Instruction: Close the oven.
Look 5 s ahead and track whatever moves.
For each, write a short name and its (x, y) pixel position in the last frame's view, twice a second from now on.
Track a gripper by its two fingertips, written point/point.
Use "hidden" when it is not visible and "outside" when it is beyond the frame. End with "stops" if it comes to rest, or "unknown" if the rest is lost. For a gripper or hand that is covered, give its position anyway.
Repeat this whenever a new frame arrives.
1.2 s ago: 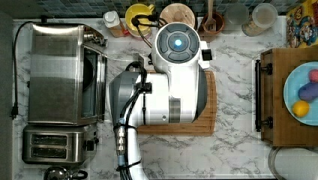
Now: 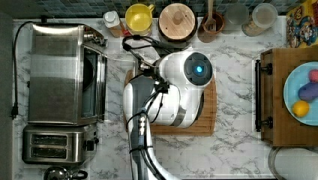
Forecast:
gripper: (154, 71)/(150, 70) (161, 86)/(157, 85) (169, 86)/(166, 85) (155, 90)/(152, 90) (154, 89)/(152, 88) (152, 92)/(149, 92) (147, 92)/(145, 91) (142, 92)/(140, 91) (142, 91)/(140, 90) (142, 88)/(139, 87) (140, 86)/(136, 86)

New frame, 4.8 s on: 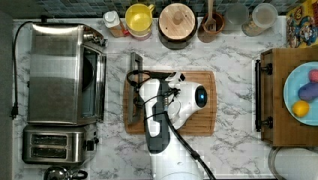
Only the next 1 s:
glass toaster oven door: (122, 88) (118, 87) (109, 86)
gripper: (141, 87)/(137, 87) (135, 85)/(132, 85) (114, 83)/(110, 83)

